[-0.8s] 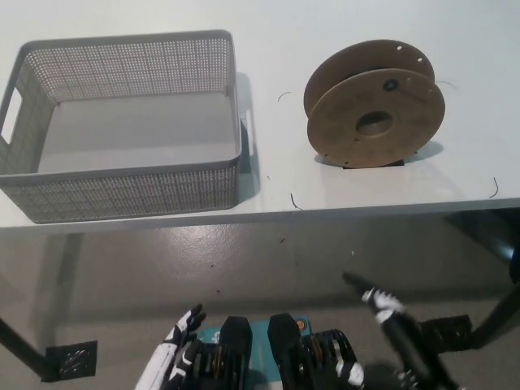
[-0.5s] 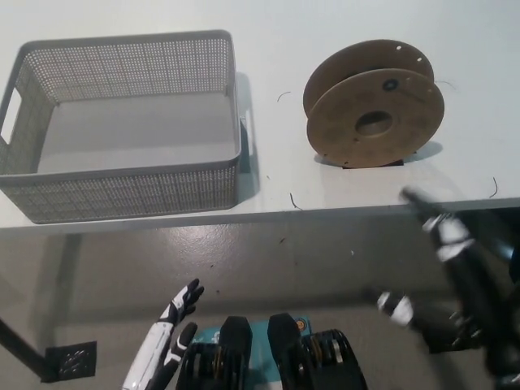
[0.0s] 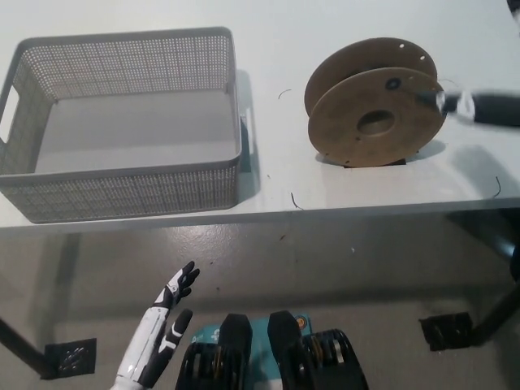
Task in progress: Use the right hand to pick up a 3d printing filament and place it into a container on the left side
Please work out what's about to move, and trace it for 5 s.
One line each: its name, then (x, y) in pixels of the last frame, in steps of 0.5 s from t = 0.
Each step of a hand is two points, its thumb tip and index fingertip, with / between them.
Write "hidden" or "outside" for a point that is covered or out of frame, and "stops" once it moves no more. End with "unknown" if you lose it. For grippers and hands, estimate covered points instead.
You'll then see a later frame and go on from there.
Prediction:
brown cardboard filament spool: (375, 103) (375, 103) (375, 103) (375, 103) (379, 105) (366, 103) (353, 101) (352, 93) (368, 72) (358, 27) (301, 0)
left robot hand: (189, 311)/(193, 262) (191, 314)/(194, 265) (192, 316)/(196, 269) (191, 323)/(196, 276) (190, 325)/(196, 278) (190, 324)/(196, 277) (189, 323)/(196, 275) (186, 320)/(193, 273) (185, 318)/(192, 272) (185, 319)/(191, 273) (186, 321)/(193, 277)
right robot hand: (416, 97)/(497, 0) (383, 57)/(415, 0) (378, 73)/(370, 11) (382, 61)/(372, 3) (382, 101)/(359, 45) (354, 98)/(340, 41) (327, 92)/(321, 35) (319, 77)/(321, 18) (339, 51)/(350, 3) (330, 16)/(344, 0) (272, 0)/(289, 0)

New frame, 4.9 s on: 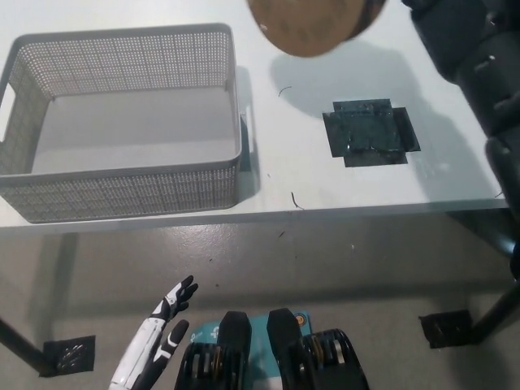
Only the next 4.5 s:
brown cardboard filament spool: (318, 0) (236, 2) (173, 16) (178, 76) (160, 124) stops
left robot hand: (185, 321)/(192, 276) (190, 324)/(197, 279) (197, 324)/(204, 279) (209, 316)/(218, 271) (219, 316)/(230, 272) (220, 318)/(230, 274) (220, 321)/(229, 281) (221, 326)/(230, 288) (223, 330)/(232, 293) (224, 332)/(232, 295)
right robot hand: (288, 0)/(305, 0) (206, 0)/(226, 0) (142, 6)/(164, 0) (156, 39)/(172, 2) (167, 71)/(175, 4) outside outside (305, 229)/(316, 135) (301, 356)/(301, 261) (327, 388)/(334, 310)

